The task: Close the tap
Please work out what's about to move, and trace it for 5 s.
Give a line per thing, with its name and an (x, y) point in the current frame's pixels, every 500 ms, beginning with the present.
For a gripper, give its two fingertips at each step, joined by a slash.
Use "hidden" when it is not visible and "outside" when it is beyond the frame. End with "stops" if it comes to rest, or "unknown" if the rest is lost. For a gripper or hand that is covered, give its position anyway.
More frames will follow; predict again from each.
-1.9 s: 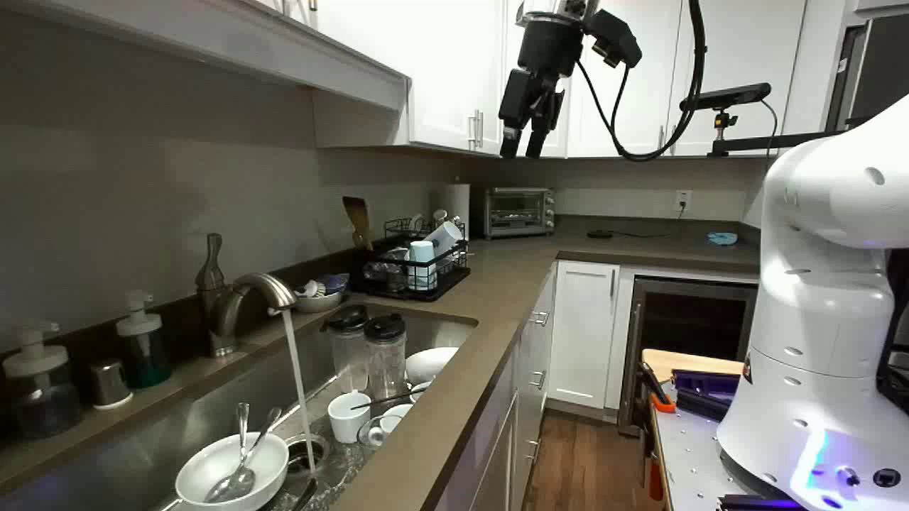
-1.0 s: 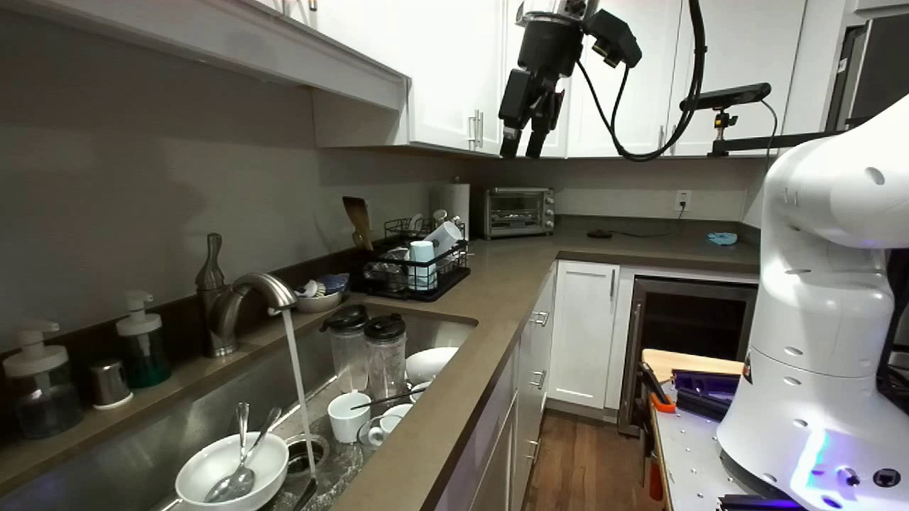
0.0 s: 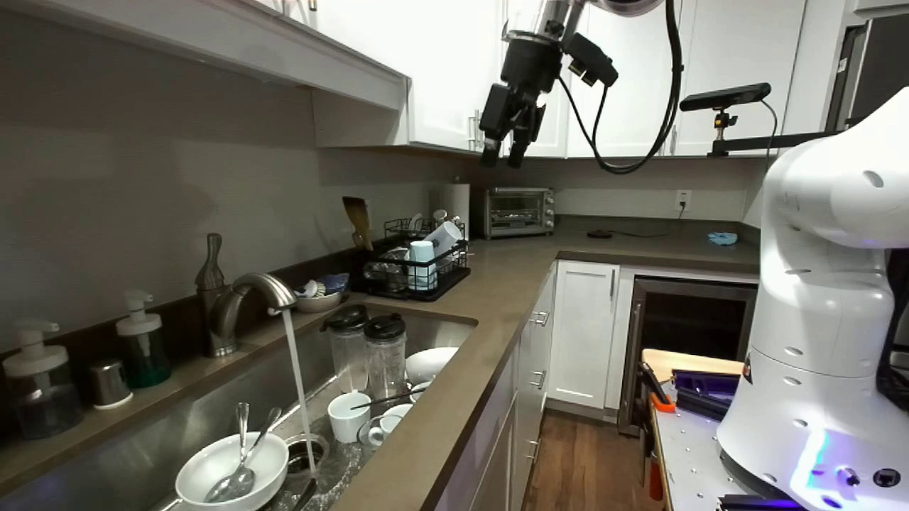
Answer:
gripper: (513, 168)/(488, 168) (473, 181)/(449, 181) (422, 189)/(395, 186) (369, 190)/(340, 187) (334, 190)/(300, 185) (326, 200)/(294, 205) (283, 178)/(249, 192) (271, 188)/(245, 208) (251, 173)/(233, 183) (233, 182)/(229, 184) (229, 198)/(229, 198)

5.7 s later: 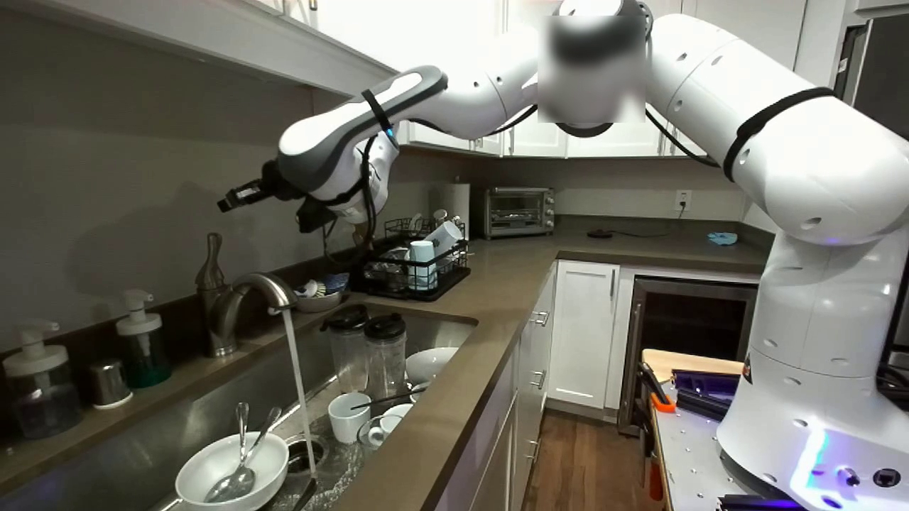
gripper: (222, 206)/(222, 206) (214, 207)/(213, 207) (211, 215)/(211, 215) (214, 216)/(213, 216) (208, 220)/(208, 220) (205, 227)/(205, 228) (204, 230)/(204, 230) (207, 232)/(207, 232) (208, 233)/(208, 233) (209, 234)/(209, 234) (217, 238)/(216, 239)

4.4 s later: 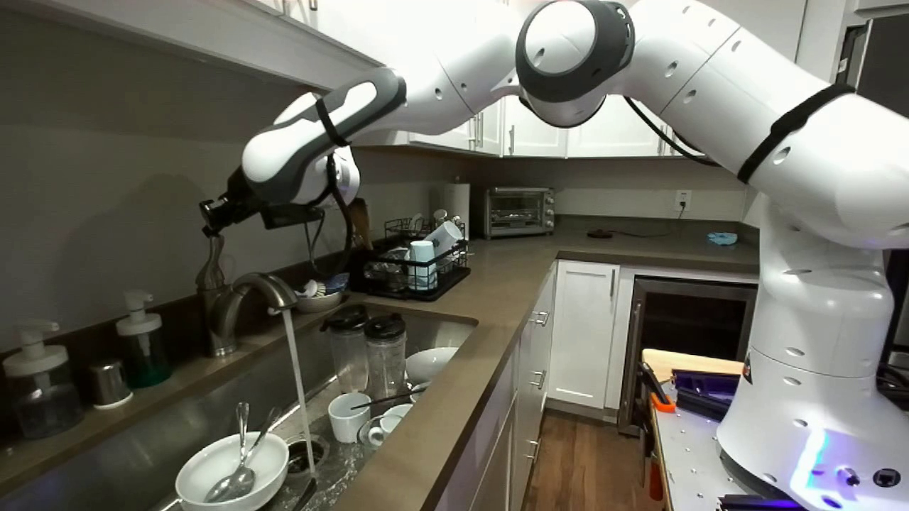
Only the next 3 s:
gripper: (209, 234)/(209, 234) (215, 237)/(214, 237) (222, 243)/(222, 243) (229, 232)/(229, 232) (243, 199)/(242, 199) (255, 186)/(255, 186) (273, 190)/(273, 190)

